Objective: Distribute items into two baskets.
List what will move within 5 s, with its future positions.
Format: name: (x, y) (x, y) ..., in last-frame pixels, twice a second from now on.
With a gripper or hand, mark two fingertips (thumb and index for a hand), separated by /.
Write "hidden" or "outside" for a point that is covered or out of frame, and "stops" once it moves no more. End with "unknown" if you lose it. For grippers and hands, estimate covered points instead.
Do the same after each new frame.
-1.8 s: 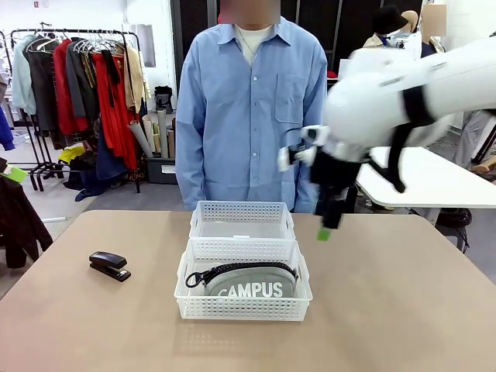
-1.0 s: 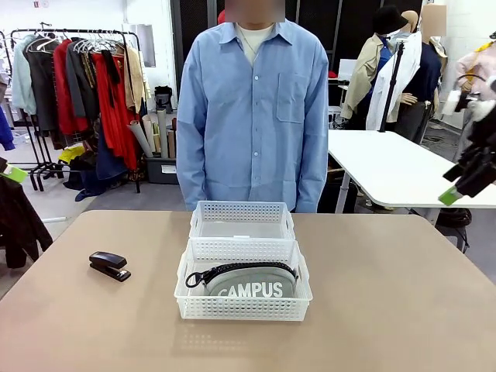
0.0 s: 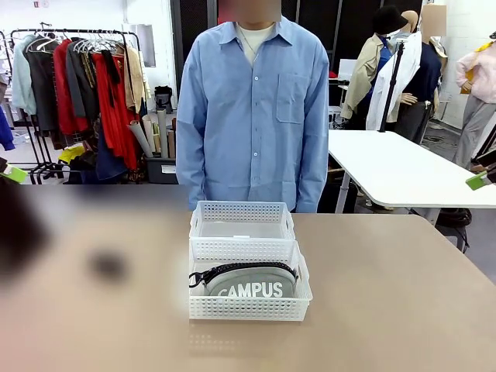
human hand: outside (193, 154)/(195, 160) (164, 188)/(130, 191) (163, 201)/(130, 210) (162, 207)/(129, 218) (161, 206)/(128, 218) (161, 205)/(128, 216) (162, 205)/(130, 217) (167, 205)/(136, 216) (171, 205)/(140, 217) (173, 206)/(143, 217)
robot's left gripper: (22, 178)/(4, 170) (22, 178)/(4, 170) (22, 178)/(3, 170) (22, 178)/(4, 170) (22, 178)/(3, 170) (22, 178)/(3, 170) (28, 178)/(11, 170) (53, 181)/(41, 170) (69, 191)/(62, 179) (84, 211)/(87, 195) (83, 224)/(94, 207)
robot's right gripper: (478, 165)/(466, 184) (465, 158)/(455, 174) (469, 167)/(461, 174) (477, 177)/(470, 183) stops

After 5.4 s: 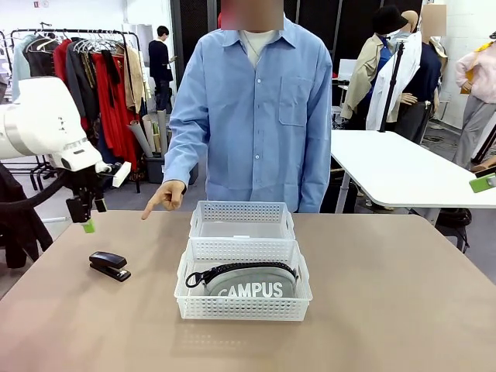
black stapler: (110, 266) (110, 266) (110, 266) (110, 266) (110, 266) (110, 265) (110, 265) (109, 264) (104, 244) (96, 208) (88, 191)
human hand: (173, 207)/(143, 219) (174, 207)/(144, 219) (174, 207)/(144, 219) (173, 207)/(144, 220) (172, 207)/(142, 220) (180, 207)/(156, 218) (191, 206)/(174, 215) (202, 205)/(192, 212) outside outside outside
robot's left gripper: (91, 231)/(103, 212) (97, 247)/(110, 228) (99, 262)/(114, 243) (100, 271)/(114, 252) (101, 276)/(115, 258) (102, 279)/(115, 262) (106, 275)/(113, 266) (108, 274)/(113, 266) (106, 263)/(111, 256) (95, 214)/(99, 208) (85, 193)/(89, 186)

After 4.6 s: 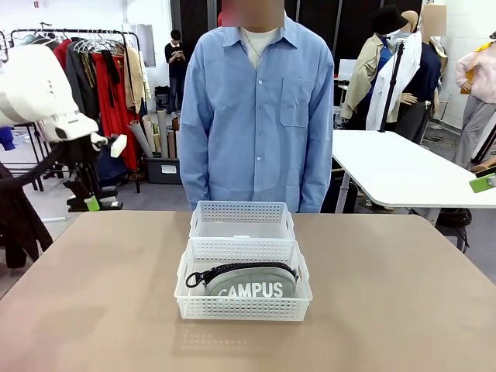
black stapler: (95, 200) (86, 189) (85, 187) (86, 186) (86, 186) (86, 186) (86, 186) (87, 186) (104, 183) (129, 177) (153, 172)
human hand: outside outside outside outside (252, 155)/(248, 166) (255, 160)/(241, 184) (252, 159)/(239, 183) (250, 159)/(239, 183) (253, 159)/(241, 183) (257, 160)/(244, 184) (260, 162)/(248, 186)
robot's left gripper: (94, 208)/(98, 201) (85, 194)/(89, 187) (87, 195)/(91, 188) (87, 195)/(91, 188) (87, 195)/(91, 188) (87, 195)/(91, 188) (87, 195)/(91, 188) (87, 196)/(91, 188) (101, 193)/(106, 186) (129, 186)/(134, 179) (156, 181)/(161, 175)

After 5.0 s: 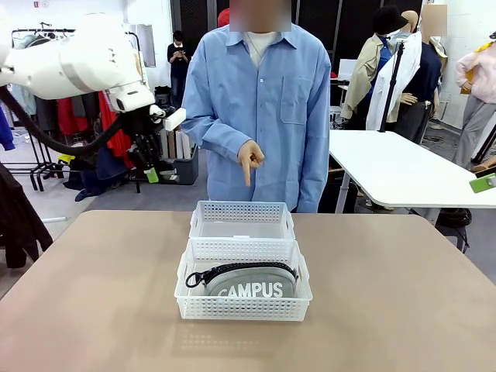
black stapler: (153, 172) (182, 178) (201, 186) (221, 195) (232, 203) (232, 213) (234, 222) (237, 228) (237, 230) stops
human hand: (260, 162)/(248, 186) (260, 162)/(249, 186) (260, 164)/(249, 188) (261, 165)/(250, 189) (262, 165)/(250, 190) (261, 165)/(251, 190) (262, 165)/(252, 191) (262, 165)/(252, 190) (261, 165)/(250, 190) (250, 171)/(240, 194) (228, 186)/(219, 203)
robot's left gripper: (156, 181)/(161, 175) (183, 187)/(188, 182) (209, 199)/(212, 194) (221, 204)/(224, 199) (233, 212)/(234, 206) (233, 221)/(234, 215) (235, 231)/(236, 225) (238, 236)/(239, 229) (239, 236)/(240, 229) (237, 236)/(240, 222) (237, 222)/(240, 206)

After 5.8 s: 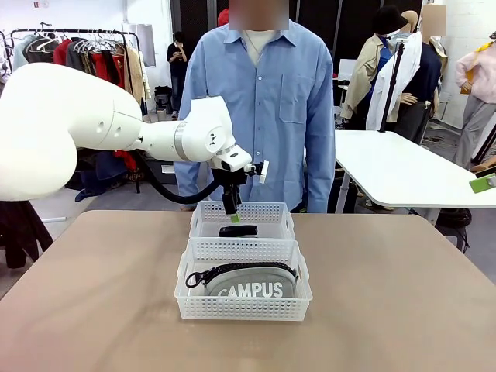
robot's left gripper: (236, 221)/(240, 205) (237, 221)/(240, 205) (236, 221)/(240, 204) (205, 196)/(205, 179) (136, 190)/(129, 171) (83, 169)/(73, 151) (60, 178)/(51, 161) (55, 175)/(44, 157) stops

